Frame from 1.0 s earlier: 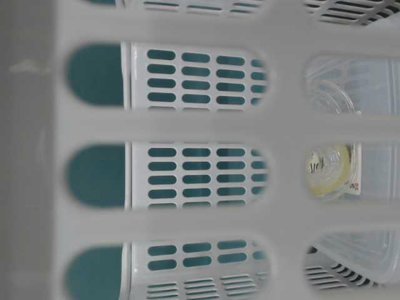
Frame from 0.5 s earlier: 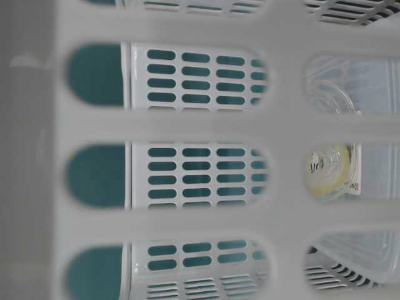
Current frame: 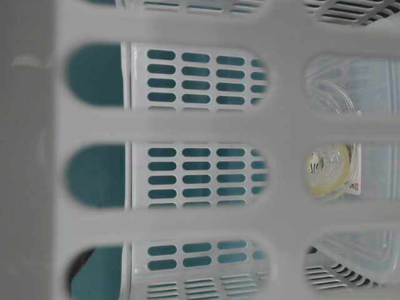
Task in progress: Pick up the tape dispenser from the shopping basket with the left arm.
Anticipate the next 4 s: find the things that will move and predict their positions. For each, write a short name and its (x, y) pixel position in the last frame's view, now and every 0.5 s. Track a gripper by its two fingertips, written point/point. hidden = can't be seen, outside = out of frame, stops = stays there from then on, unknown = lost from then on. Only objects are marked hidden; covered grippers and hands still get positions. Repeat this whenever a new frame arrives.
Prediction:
clear tape dispenser with yellowish tape roll: (325, 140) (325, 140) (324, 140) (237, 130) (101, 132) (53, 134) (59, 135) stops
black robot gripper: (97, 242)/(89, 232) (222, 175)/(210, 156) (350, 181)/(339, 164) (260, 169)/(252, 157) (113, 170)/(108, 156) (60, 171)/(56, 156) (63, 172)/(59, 157) stops

